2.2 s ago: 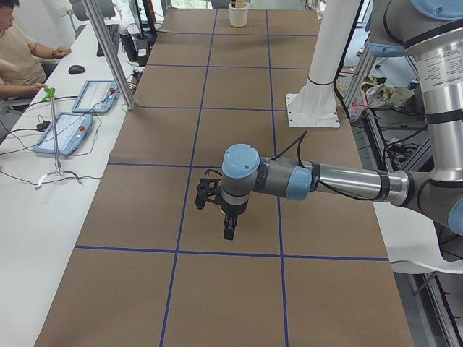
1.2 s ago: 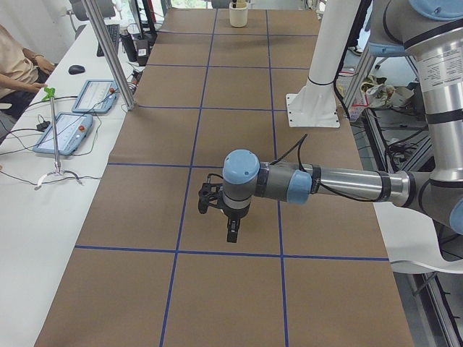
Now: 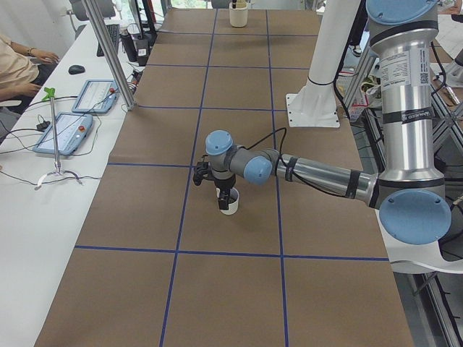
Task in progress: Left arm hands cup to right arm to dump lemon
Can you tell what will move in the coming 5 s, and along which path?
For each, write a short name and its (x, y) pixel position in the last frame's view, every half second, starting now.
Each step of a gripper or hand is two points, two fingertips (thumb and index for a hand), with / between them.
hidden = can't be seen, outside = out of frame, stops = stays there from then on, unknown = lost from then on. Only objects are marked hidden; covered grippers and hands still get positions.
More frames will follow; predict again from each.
white mug: (229, 201) (229, 201) (230, 200) (231, 200) (227, 160) (224, 118) (222, 96) (216, 85) (210, 74) (206, 70) (206, 69)
hand on the right: (52, 61)/(59, 60) (48, 62)/(55, 61) (44, 63)/(51, 62) (41, 64)/(46, 64) (38, 62)/(43, 63) (35, 60)/(40, 62) stops
robot's left gripper: (226, 209)/(230, 189) (220, 213)/(225, 194) (223, 212)/(226, 199) (228, 204)/(228, 203) (231, 176)/(231, 175) (224, 120)/(224, 119) (230, 95)/(229, 95) (221, 76)/(221, 76) (217, 70)/(217, 70) (209, 71)/(209, 71) (212, 69)/(211, 69)
robot's right gripper: (234, 9)/(234, 4) (234, 10)/(234, 5) (234, 10)/(234, 5) (234, 11)/(233, 6) (233, 11)/(232, 6) (230, 12)/(226, 10) (223, 25)/(218, 23) (217, 38)/(211, 36) (222, 55)/(217, 50) (236, 69)/(229, 63) (238, 74)/(232, 66)

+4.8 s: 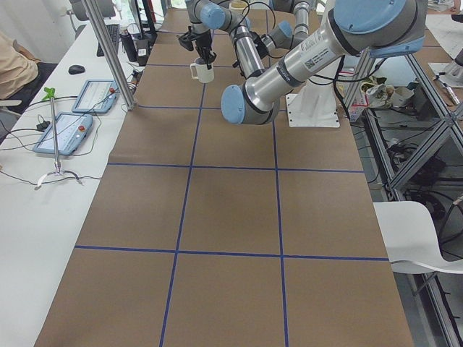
white mug: (204, 70) (209, 67) (214, 64) (216, 63) (218, 62) (220, 62) (221, 61) stops
hand on the left: outside outside outside outside (34, 40)/(38, 44) (44, 47)/(49, 50) (59, 55)/(63, 58) (56, 53)/(61, 58) (54, 50)/(58, 56) (54, 50)/(58, 56) (58, 52)/(62, 56)
hand on the right: (35, 59)/(41, 61) (34, 59)/(40, 61) (33, 58)/(39, 60) (35, 54)/(40, 57) (37, 48)/(41, 54) (50, 49)/(54, 51) (68, 50)/(72, 48) (76, 39)/(80, 36) (77, 36)/(82, 33) (77, 37)/(81, 34) (73, 43)/(77, 41)
robot's left gripper: (210, 70)/(210, 69) (216, 67)/(216, 67) (220, 63)/(220, 63) (222, 62)/(221, 61) (224, 61)/(224, 60) (227, 60)/(227, 60) (228, 60)/(228, 60) (229, 60)/(228, 60) (229, 60)/(229, 60) (230, 60)/(229, 59) (234, 54)/(224, 47)
robot's right gripper: (240, 74)/(232, 66) (234, 71)/(229, 63) (231, 69)/(226, 61) (228, 67)/(223, 59) (226, 66)/(222, 58) (225, 68)/(221, 60) stops

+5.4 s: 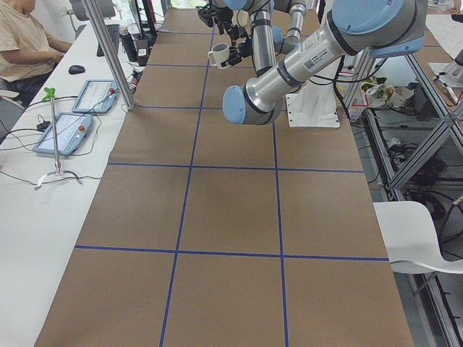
hand on the left: (61, 54)/(66, 56) (69, 43)/(75, 45) (75, 36)/(81, 38) (75, 37)/(80, 39) (73, 41)/(78, 43) (71, 45)/(75, 46) stops
hand on the right: (70, 47)/(74, 46) (72, 42)/(77, 40) (73, 39)/(79, 36) (74, 38)/(80, 35) outside outside outside (69, 44)/(74, 43) stops
robot's right gripper: (220, 64)/(218, 57) (217, 41)/(216, 37) (218, 20)/(218, 17) (223, 8)/(224, 8) outside/(231, 4) outside/(233, 0) outside outside/(238, 0) outside stops

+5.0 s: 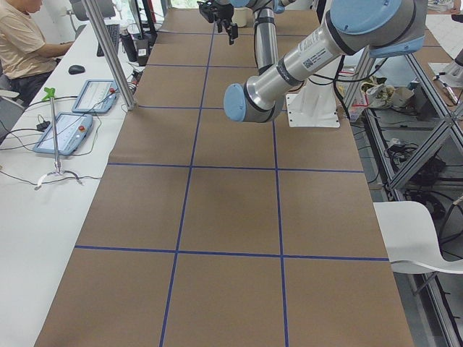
white mug: hidden hidden hidden hidden hidden (199, 24) (198, 44) (212, 59) (218, 61) stops
hand on the left: (69, 45)/(74, 44) (66, 49)/(71, 49) (64, 54)/(68, 55) (63, 56)/(67, 57) (63, 55)/(67, 56) (65, 52)/(69, 54) (65, 51)/(69, 53) (65, 51)/(69, 53) (64, 52)/(68, 55) (60, 58)/(64, 61) (55, 66)/(58, 69)
robot's left gripper: (231, 45)/(221, 34) (231, 45)/(221, 34) (231, 46)/(220, 35) (231, 47)/(221, 36) (231, 48)/(221, 37) (229, 51)/(219, 40) (225, 53)/(214, 43) (224, 52)/(214, 42) (227, 53)/(218, 45) (226, 56)/(221, 51) (227, 59)/(224, 56)
robot's right gripper: outside outside outside outside/(226, 6) (208, 8)/(213, 17) (194, 25)/(197, 28) (195, 51)/(198, 48) (210, 67)/(211, 59) (215, 70)/(216, 61) stops

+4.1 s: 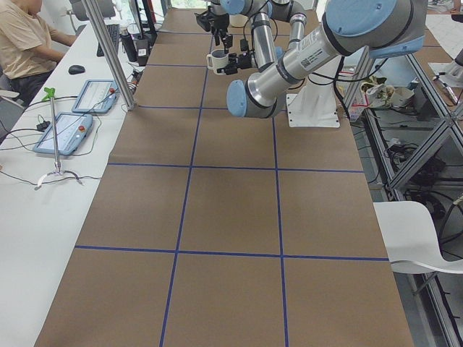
white mug: (219, 62) (219, 62) (220, 61) (220, 61) (220, 60) (221, 60) (219, 56) (218, 54) (221, 73) (223, 113) (226, 153)
hand on the left: (64, 53)/(67, 56) (58, 60)/(62, 64) (53, 68)/(57, 71) (48, 76)/(52, 79) (47, 77)/(50, 81) (46, 77)/(49, 82) (47, 77)/(50, 82) (47, 77)/(50, 82) (46, 77)/(49, 82) (42, 79)/(46, 85) (41, 80)/(45, 86)
hand on the right: (75, 39)/(80, 36) (72, 44)/(76, 42) (68, 48)/(72, 47) (65, 53)/(69, 53) (70, 46)/(74, 44) (76, 38)/(80, 35) (76, 39)/(80, 36) (75, 39)/(80, 36) (77, 37)/(81, 34) (72, 45)/(76, 43) (71, 46)/(75, 45)
robot's left gripper: (227, 54)/(218, 46) (227, 57)/(222, 53) (227, 59)/(224, 56) (227, 60)/(224, 56) (228, 60)/(224, 57) (227, 59)/(226, 58) (227, 58)/(226, 57) (224, 51)/(223, 50) (226, 72)/(226, 72) (227, 114)/(227, 113) (228, 159)/(228, 158)
robot's right gripper: (216, 70)/(216, 61) (216, 70)/(217, 61) (216, 69)/(217, 61) (216, 68)/(217, 60) (217, 68)/(217, 60) (217, 67)/(217, 59) (218, 70)/(218, 60) (219, 76)/(220, 66) (215, 69)/(214, 60) (212, 53)/(209, 45) (217, 29)/(213, 23)

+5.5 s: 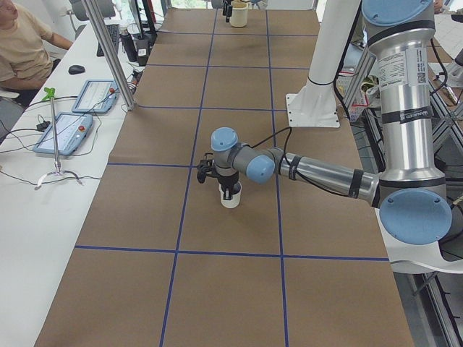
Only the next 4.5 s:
hand on the left: (40, 81)/(43, 86) (43, 77)/(46, 81) (46, 73)/(49, 77) (43, 60)/(49, 61) (35, 37)/(46, 34) (32, 35)/(44, 31) (32, 37)/(42, 33) (31, 38)/(39, 34) (31, 33)/(41, 33) (33, 27)/(43, 30)
hand on the right: (71, 46)/(74, 46) (65, 51)/(70, 52) (60, 56)/(65, 58) (55, 50)/(63, 53) (50, 33)/(64, 37) (46, 29)/(58, 31) (41, 27)/(50, 26) (37, 26)/(42, 21) (37, 27)/(42, 26) (37, 29)/(44, 33)
robot's left gripper: (230, 197)/(230, 197) (229, 202)/(229, 201) (225, 200)/(226, 192) (224, 209)/(228, 187) (241, 214)/(243, 190) (250, 222)/(250, 198) (236, 228)/(237, 205) (232, 221)/(235, 198) stops
robot's right gripper: (227, 22)/(224, 16) (227, 20)/(224, 14) (227, 18)/(225, 12) (232, 14)/(230, 8) (239, 10)/(237, 4) stops

